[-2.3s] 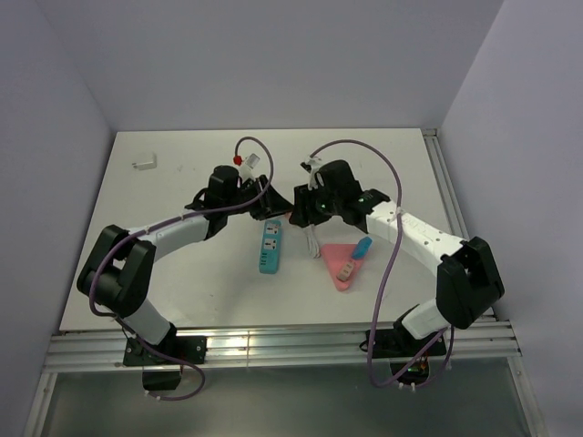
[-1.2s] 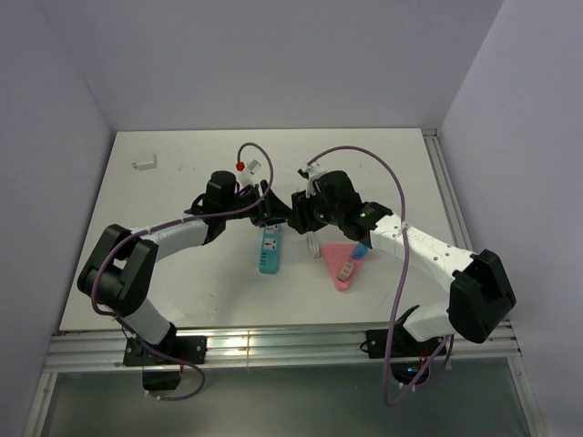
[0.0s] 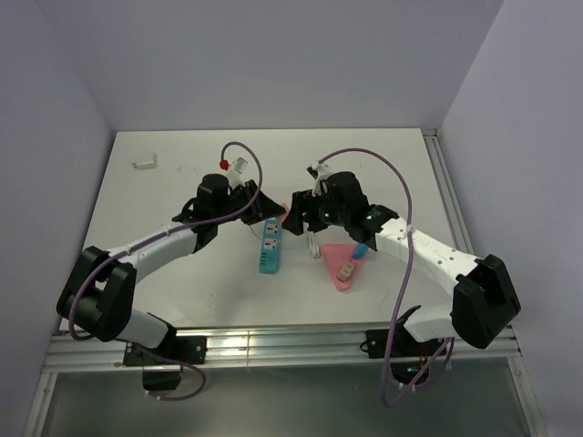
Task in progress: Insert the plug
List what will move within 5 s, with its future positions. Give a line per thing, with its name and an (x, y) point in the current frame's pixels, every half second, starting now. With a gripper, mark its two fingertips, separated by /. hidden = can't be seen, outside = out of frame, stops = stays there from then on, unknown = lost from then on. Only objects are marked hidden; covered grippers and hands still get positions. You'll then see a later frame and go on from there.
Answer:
pink plug with thin cable: (282, 214) (280, 208) (281, 206) (272, 200) (261, 194) hidden hidden hidden hidden hidden hidden
robot's left gripper: (280, 212)/(284, 210) (274, 206)/(278, 204) (275, 202)/(280, 201) (272, 201)/(278, 200) (253, 190)/(260, 187) (254, 200)/(261, 197) (265, 213)/(272, 211) (268, 219)/(275, 219) stops
robot's right gripper: (283, 224)/(303, 218) (296, 210)/(311, 212) (294, 204)/(306, 209) (288, 198)/(294, 202) (310, 180)/(310, 180) (323, 224)/(323, 224) (324, 230)/(324, 230) stops

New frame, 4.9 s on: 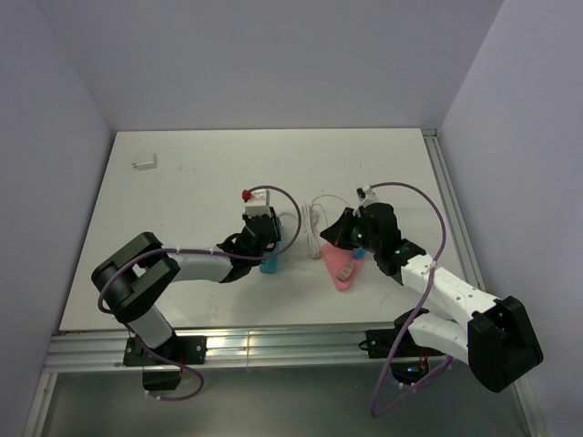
robot's left gripper: (269, 218)/(277, 218) (269, 219)/(276, 219) (273, 216)/(280, 216) (271, 223)/(278, 223) (272, 222)/(280, 221) (278, 222)/(285, 221) (278, 222)/(285, 221) (259, 238)/(286, 240) (267, 223)/(298, 225) (187, 175)/(211, 154) (135, 177)/(147, 151)
robot's right gripper: (322, 233)/(322, 233) (322, 233)/(322, 233) (322, 233)/(322, 233) (321, 234)/(321, 234) (321, 234)/(321, 234) (322, 233)/(322, 233) (322, 233)/(322, 233) (320, 234)/(320, 234) (318, 237)/(318, 237) (297, 248)/(318, 249) (304, 244)/(327, 245)

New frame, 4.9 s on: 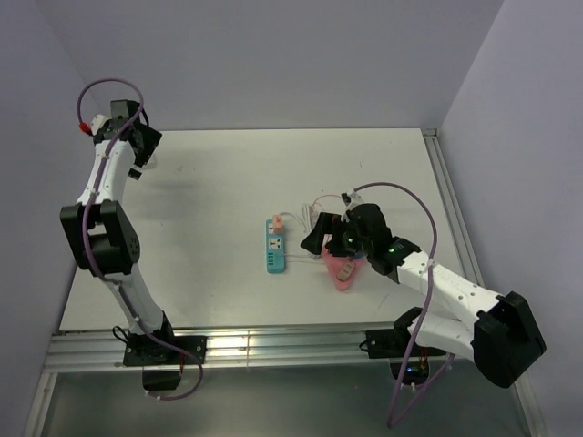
white charger plug: (145, 161) (145, 161) (145, 161) (145, 161) (148, 157) (161, 150) (242, 148) (287, 209) (295, 235) (296, 251) (287, 238)
robot's left gripper: (140, 172)/(155, 146) (134, 170)/(151, 150) (128, 152)/(154, 145) (135, 157)/(155, 154) (135, 158)/(150, 155) (147, 140)/(160, 131) (239, 148)/(251, 142) (290, 203)/(297, 198) (298, 235)/(305, 234) (300, 245)/(306, 246) (292, 241)/(299, 243)
robot's right gripper: (302, 244)/(324, 245) (308, 245)/(331, 245) (305, 249)/(328, 248) (304, 249)/(327, 248) (305, 249)/(328, 248) (314, 241)/(338, 239) (312, 244)/(335, 242) (311, 238)/(331, 232) (302, 248)/(316, 237) (297, 255)/(307, 245) (296, 259)/(306, 249)

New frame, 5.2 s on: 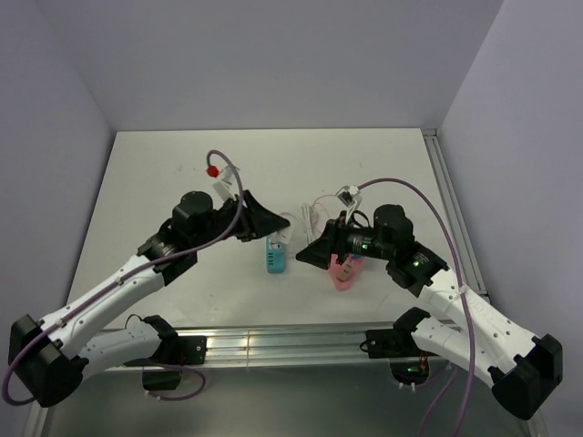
white charger plug: (283, 233) (271, 228) (269, 227) (275, 228) (287, 241) (290, 267) (289, 271) (289, 271) (285, 273) (283, 273) (274, 265)
robot's left gripper: (278, 223)/(287, 222) (262, 230)/(269, 216) (262, 230)/(266, 214) (264, 231)/(267, 215) (253, 219)/(272, 205) (263, 231)/(285, 231) (269, 253)/(291, 250) (274, 263)/(296, 260) (279, 275)/(299, 272) (281, 277)/(298, 275) (264, 256)/(284, 255)
robot's right gripper: (296, 255)/(308, 246) (275, 237)/(295, 226) (264, 234)/(285, 225) (268, 236)/(277, 232) (284, 248)/(293, 242) (289, 282)/(294, 272) (291, 279)/(297, 270) (290, 281)/(296, 272) (288, 283)/(293, 273) (289, 285)/(295, 276) (302, 259)/(327, 245)

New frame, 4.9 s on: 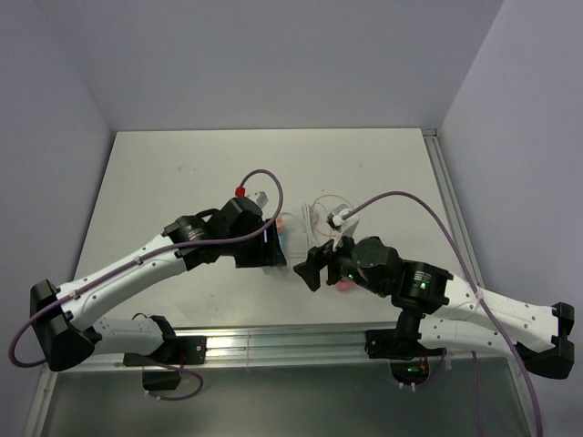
robot's left gripper: (265, 263)/(285, 262) (276, 239)/(296, 239) (290, 233)/(309, 233) (274, 233)/(293, 234) (268, 231)/(288, 231) (263, 237)/(283, 236) (264, 239)/(283, 235) stops
robot's right gripper: (294, 266)/(318, 249) (319, 253)/(344, 246) (319, 254)/(345, 247) (319, 255)/(344, 249) (317, 257)/(343, 250) (316, 258)/(342, 251) (316, 258)/(342, 251) (311, 259)/(338, 253) (313, 252)/(339, 250) (321, 249)/(346, 248) (323, 248)/(348, 248)

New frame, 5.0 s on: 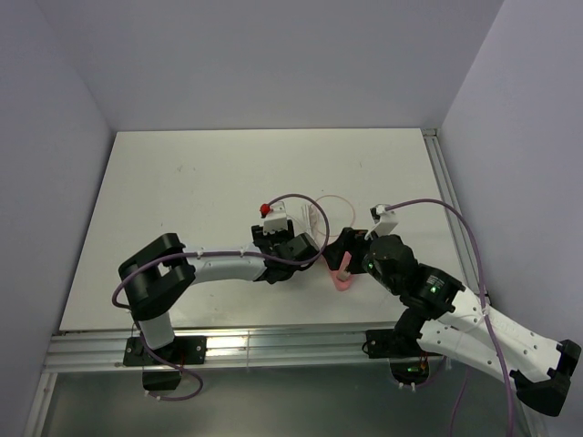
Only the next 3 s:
robot's left gripper: (263, 242)/(282, 239) (264, 242)/(282, 240) (264, 244)/(283, 242) (255, 257)/(283, 256) (260, 257)/(289, 257) (270, 255)/(301, 255) (266, 253)/(290, 257)

